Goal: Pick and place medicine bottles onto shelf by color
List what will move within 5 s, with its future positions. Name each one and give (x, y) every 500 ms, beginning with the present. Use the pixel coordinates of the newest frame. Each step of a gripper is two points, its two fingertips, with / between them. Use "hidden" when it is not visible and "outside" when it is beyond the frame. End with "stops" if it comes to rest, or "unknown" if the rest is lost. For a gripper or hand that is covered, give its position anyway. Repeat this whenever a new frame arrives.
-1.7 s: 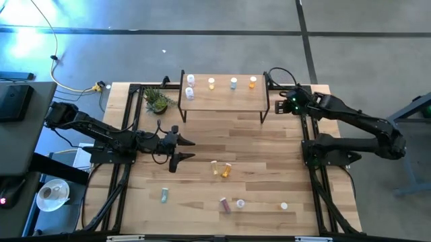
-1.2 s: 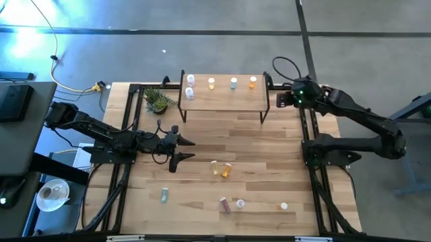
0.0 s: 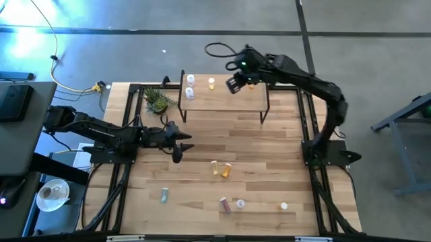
pale yellow medicine bottle: hidden (213, 88) hidden hidden hidden hidden hidden hidden hidden hidden (213, 97)
robot's right gripper: (236, 78)/(240, 75) (218, 89)/(221, 86) (210, 95)/(213, 92) (210, 97)/(212, 94) (210, 96)/(213, 92) (210, 96)/(213, 92) (211, 97)/(214, 93) (211, 97)/(214, 92) (210, 95)/(213, 91) (209, 88)/(212, 83) (217, 106)/(218, 100)

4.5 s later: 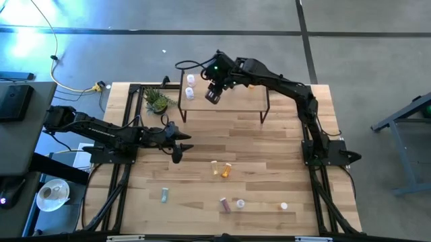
robot's left gripper: (191, 138)/(193, 146) (191, 138)/(193, 146) (191, 138)/(193, 146) (191, 138)/(193, 146) (191, 139)/(193, 147) (190, 155)/(191, 161) (186, 166)/(186, 172) (165, 179)/(170, 185) (159, 188)/(164, 193) (161, 194)/(167, 199) (158, 194)/(164, 199)
robot's right gripper: (209, 88)/(212, 83) (217, 106)/(218, 100) (215, 108)/(216, 102) (213, 104)/(214, 98) (217, 106)/(218, 100) (221, 106)/(222, 100) stops

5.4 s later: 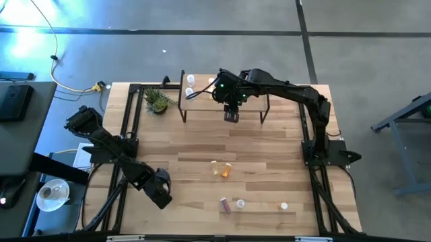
blue medicine bottle: hidden hidden (215, 151) (216, 143) (218, 129) (217, 127) (217, 126) (217, 125) (218, 124) (228, 108) (238, 90)
robot's left gripper: (159, 193)/(162, 196) (175, 183)/(177, 186) (209, 161)/(209, 165) (219, 143)/(219, 147) (220, 131)/(221, 135) (220, 129)/(221, 133) (219, 126)/(220, 130) (219, 124)/(221, 129) (219, 122)/(221, 131) (215, 117)/(218, 127) (205, 110)/(208, 120)
robot's right gripper: (225, 110)/(226, 104) (230, 108)/(231, 102) (231, 120)/(231, 113) (225, 128)/(224, 121) (219, 133)/(218, 122) (217, 132)/(216, 122) (217, 130)/(217, 124) (217, 128)/(217, 124) (218, 128)/(218, 123) (226, 112)/(226, 107) (238, 90)/(239, 85)

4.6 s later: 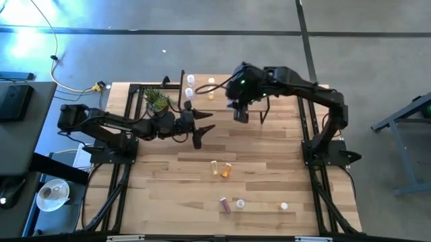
blue medicine bottle: (230, 104) (240, 87) (235, 91) (234, 91) (233, 91) (233, 92) (234, 93) (234, 93) hidden (234, 93) (234, 93)
robot's left gripper: (213, 115)/(216, 125) (203, 109)/(206, 119) (199, 109)/(202, 119) (199, 109)/(202, 119) (199, 109)/(202, 119) (199, 110)/(202, 120) (199, 110)/(202, 120) (199, 110)/(202, 120) (199, 111)/(202, 120) (198, 112)/(201, 122) (198, 114)/(201, 124)
robot's right gripper: (228, 107)/(228, 102) (238, 89)/(239, 85) (233, 94)/(234, 90) (232, 92)/(234, 88) (231, 93)/(233, 89) (231, 95)/(233, 91) (232, 94)/(234, 91) (232, 95)/(236, 88) (236, 106)/(239, 98) (244, 124)/(246, 115) (251, 145)/(253, 135)

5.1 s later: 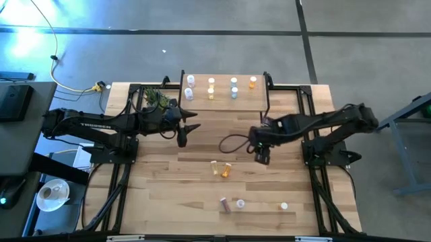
orange medicine bottle: (284, 206) (284, 206) (284, 206) (284, 206) (284, 206) (284, 206) (284, 206) (282, 206) (272, 201) (259, 176) (261, 140)
robot's right gripper: (254, 148)/(257, 139) (269, 163)/(271, 154) (279, 180)/(280, 171) (284, 200)/(284, 191) (284, 208)/(285, 198) (283, 210)/(284, 200) (283, 210)/(283, 203) (282, 209)/(283, 205) (270, 205)/(271, 201) (254, 179)/(255, 175) (252, 136)/(254, 133)

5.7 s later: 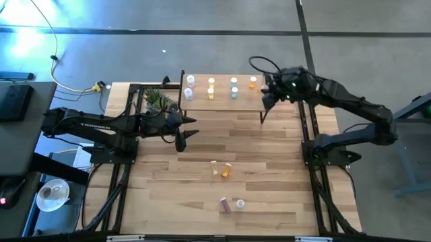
orange medicine bottle: (264, 90) (258, 90) (254, 92) hidden hidden hidden hidden (252, 95) stops
robot's left gripper: (197, 121)/(199, 130) (197, 121)/(199, 130) (196, 121)/(199, 130) (196, 121)/(199, 130) (196, 121)/(199, 130) (196, 121)/(199, 130) (196, 121)/(199, 130) (196, 121)/(199, 130) (195, 126)/(197, 135) (194, 136)/(195, 145) (188, 146)/(190, 155)
robot's right gripper: (262, 90)/(265, 88) (254, 93)/(257, 91) (252, 94)/(255, 92) (251, 95)/(254, 93) (250, 95)/(255, 92) (249, 95)/(255, 91) (248, 92)/(253, 89) (249, 91)/(254, 86) (250, 115)/(254, 109) (247, 142)/(250, 135) (238, 158)/(239, 150)

